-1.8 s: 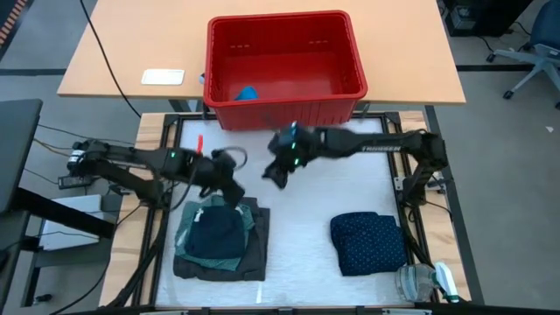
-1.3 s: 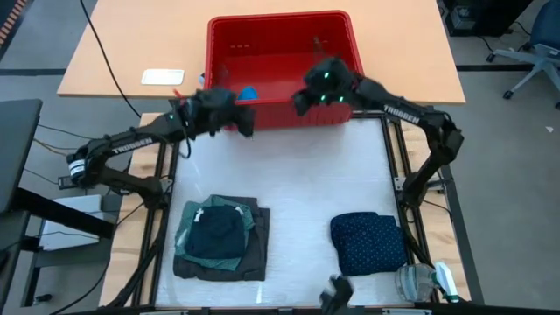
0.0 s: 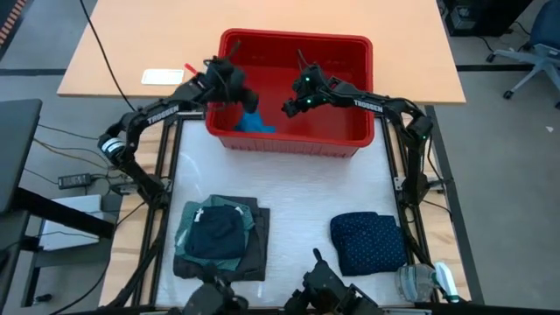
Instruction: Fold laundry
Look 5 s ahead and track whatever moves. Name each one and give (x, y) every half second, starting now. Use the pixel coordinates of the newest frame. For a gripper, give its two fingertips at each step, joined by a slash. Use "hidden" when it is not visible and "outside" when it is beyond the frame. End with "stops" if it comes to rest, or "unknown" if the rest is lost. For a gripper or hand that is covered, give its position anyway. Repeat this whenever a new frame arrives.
red plastic bin: (291, 92) (289, 93) (289, 94) (289, 94) (289, 94) (289, 76) (291, 66) (293, 68) (296, 65) (293, 56) (291, 53)
bright blue shorts: (253, 127) (252, 130) (253, 106) (257, 102) (255, 157) (260, 185) (274, 177) (290, 169) (289, 163) (287, 139) (303, 158)
robot's left gripper: (252, 92)/(258, 96) (248, 111)/(253, 116) (252, 106)/(253, 106) (261, 57)/(261, 57) (259, 141)/(259, 141) (270, 168)/(270, 168) (262, 131)/(262, 131) (290, 127)/(290, 127) (295, 139)/(295, 139) (288, 98)/(288, 98) (313, 132)/(313, 132)
robot's right gripper: (282, 109)/(286, 108) (282, 109)/(286, 108) (284, 105)/(288, 104) (282, 107)/(282, 105) (285, 155)/(285, 155) (287, 145)/(287, 145) (294, 102)/(295, 101) (312, 117)/(316, 114) (330, 126)/(332, 121) (332, 127)/(336, 122) (335, 148)/(339, 144)

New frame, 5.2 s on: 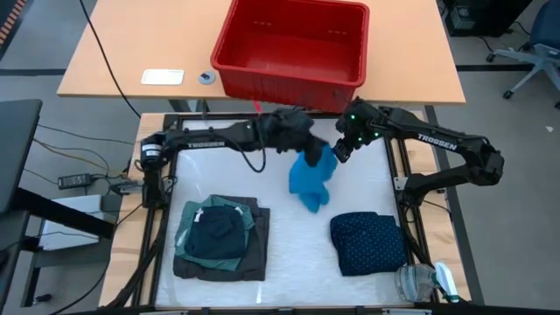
bright blue shorts: (312, 176) (301, 177) (296, 178) (296, 178) (295, 177) (295, 169) (296, 155) (301, 156) (302, 171) (291, 163) (278, 161)
robot's left gripper: (324, 140)/(324, 140) (291, 149)/(292, 150) (271, 152)/(279, 157) (275, 151)/(281, 158) (278, 157)/(281, 162) (280, 157)/(280, 157) (273, 116)/(273, 116) (280, 125)/(280, 125) (271, 153)/(272, 154) (259, 141)/(261, 141) (242, 145)/(243, 146)
robot's right gripper: (333, 151)/(337, 147) (330, 155)/(333, 151) (329, 157)/(333, 154) (328, 176)/(333, 174) (325, 170)/(333, 168) (317, 170)/(318, 170) (325, 123)/(326, 123) (328, 132)/(329, 132) (329, 156)/(329, 156) (308, 132)/(314, 130) (304, 165)/(309, 161)

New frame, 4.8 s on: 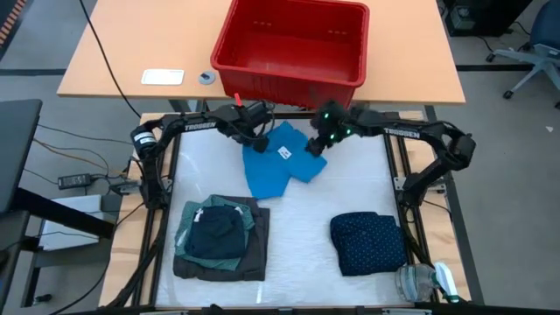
bright blue shorts: (279, 159) (277, 164) (275, 165) (276, 164) (289, 172) (295, 175) (295, 175) (294, 176) (292, 179) stops
robot's left gripper: (247, 139)/(248, 140) (244, 151)/(245, 152) (244, 152)/(248, 155) (239, 142)/(243, 145) (252, 159)/(254, 162) (263, 177)/(262, 181) (256, 179)/(250, 185) (255, 176)/(252, 180) (251, 189)/(250, 189) (263, 183)/(263, 184) (261, 178)/(260, 179)
robot's right gripper: (305, 149)/(310, 145) (316, 181)/(320, 177) (316, 169)/(319, 164) (276, 186)/(279, 183) (305, 199)/(309, 196) (300, 204)/(303, 200) (289, 234)/(294, 224) (293, 228)/(298, 220) (300, 232)/(300, 231) (304, 218)/(306, 215) (285, 233)/(289, 223)

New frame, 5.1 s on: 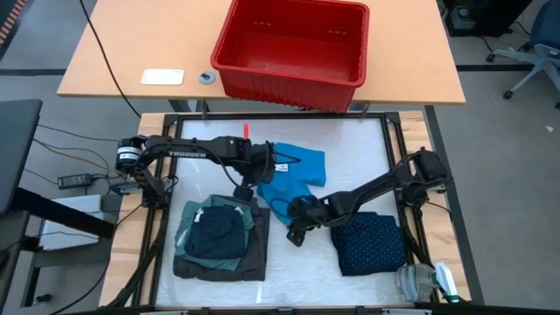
bright blue shorts: (290, 179) (290, 179) (296, 184) (303, 185) (311, 170) (317, 159) (321, 157) (321, 159) (313, 167) (305, 176) (305, 176)
robot's left gripper: (260, 179)/(260, 179) (262, 177)/(261, 178) (262, 182)/(262, 183) (266, 202)/(265, 202) (277, 163)/(277, 164) (291, 132)/(295, 136) (301, 138)/(305, 145) (290, 152)/(294, 157) (285, 151)/(287, 158) (297, 147)/(296, 157) (296, 152)/(295, 157)
robot's right gripper: (288, 229)/(293, 219) (290, 228)/(296, 219) (316, 227)/(316, 227) (338, 213)/(338, 213) (338, 176)/(338, 175) (346, 165)/(350, 163) (340, 151)/(345, 149) (336, 176)/(339, 175) (325, 184)/(327, 183) (311, 186)/(317, 181) (310, 188)/(315, 185)

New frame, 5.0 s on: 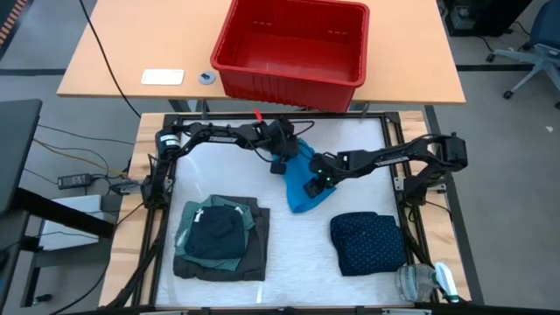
bright blue shorts: (305, 176) (307, 178) (325, 178) (330, 178) (333, 175) (337, 171) (335, 174) (329, 185) (329, 185) (326, 185) (318, 185)
robot's left gripper: (296, 152)/(295, 157) (302, 152)/(302, 152) (324, 155)/(324, 155) (320, 170)/(320, 170) (318, 181)/(318, 181) (312, 184)/(312, 184) (301, 180)/(302, 182) (289, 171)/(295, 179) (292, 174)/(303, 178) (293, 168)/(303, 170) (289, 157)/(296, 159)
robot's right gripper: (310, 188)/(315, 185) (316, 186)/(316, 186) (340, 180)/(341, 180) (343, 172)/(350, 169) (343, 188)/(346, 186) (354, 157)/(357, 155) (348, 171)/(348, 171) (333, 171)/(337, 167) (320, 162)/(328, 155) (313, 170)/(320, 165) (325, 155)/(333, 151)

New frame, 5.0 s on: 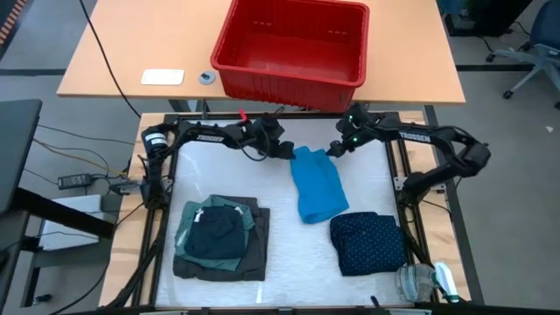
bright blue shorts: (318, 185) (317, 184) (320, 182) (315, 184) (309, 188) (307, 186) (303, 182) (303, 186) (304, 194) (303, 202) (302, 207)
robot's left gripper: (289, 157)/(296, 159) (293, 162)/(301, 162) (299, 159)/(300, 160) (300, 150)/(300, 151) (299, 165)/(299, 167) (299, 185)/(299, 186) (298, 178)/(297, 181) (276, 179)/(279, 188) (293, 173)/(298, 182) (279, 191)/(284, 198) (278, 136)/(283, 143)
robot's right gripper: (325, 155)/(333, 151) (316, 159)/(323, 159) (312, 154)/(314, 153) (322, 152)/(322, 152) (326, 177)/(326, 176) (323, 186)/(323, 179) (316, 174)/(319, 169) (314, 198)/(314, 198) (313, 205)/(313, 204) (312, 195)/(312, 194) (307, 167)/(308, 166)

